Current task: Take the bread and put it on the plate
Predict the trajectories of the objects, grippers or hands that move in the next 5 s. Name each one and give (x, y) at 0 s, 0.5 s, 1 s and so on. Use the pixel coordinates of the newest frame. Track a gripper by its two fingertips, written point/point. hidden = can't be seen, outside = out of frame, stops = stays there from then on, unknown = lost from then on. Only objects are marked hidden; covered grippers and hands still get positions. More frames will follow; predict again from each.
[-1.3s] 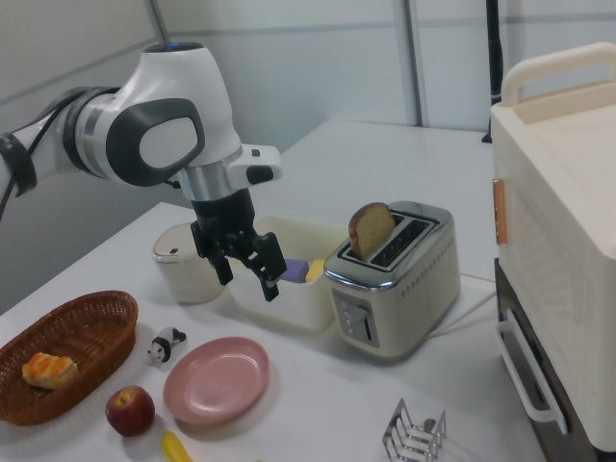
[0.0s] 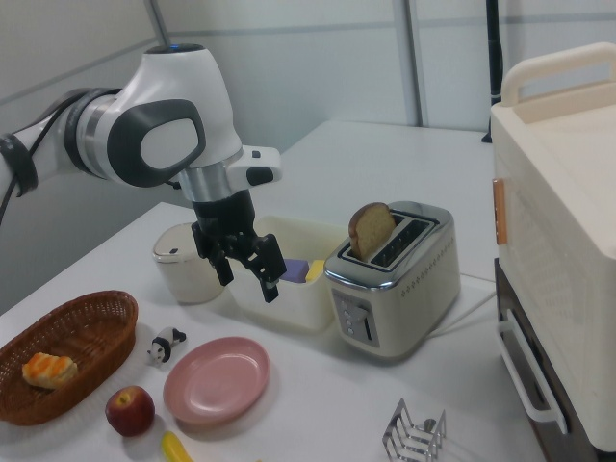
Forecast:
slice of bread: (372, 244) (372, 244) (372, 244) (372, 244) (372, 244) (372, 244) (372, 244) (372, 244) (368, 220) (365, 190) (334, 198)
gripper: (272, 298)/(231, 283) (272, 298)/(231, 283) (273, 298)/(232, 284) (275, 299)/(233, 284) (304, 279)/(263, 266) (324, 258)/(285, 245) (348, 222)/(310, 214) (377, 242)/(342, 239) (375, 237)/(359, 236) (369, 195)/(364, 195) (324, 188)/(319, 186)

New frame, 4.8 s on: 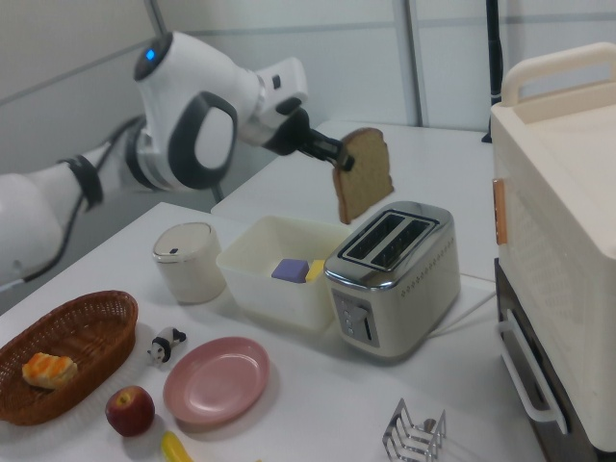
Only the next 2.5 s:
slice of bread: (363, 174) (300, 226) (238, 278) (206, 320) (214, 349) (222, 377)
gripper: (349, 163)/(345, 162) (278, 236)/(274, 234) (229, 272)/(224, 270) (201, 305)/(196, 302) (216, 328)/(193, 317) (258, 309)/(218, 300)

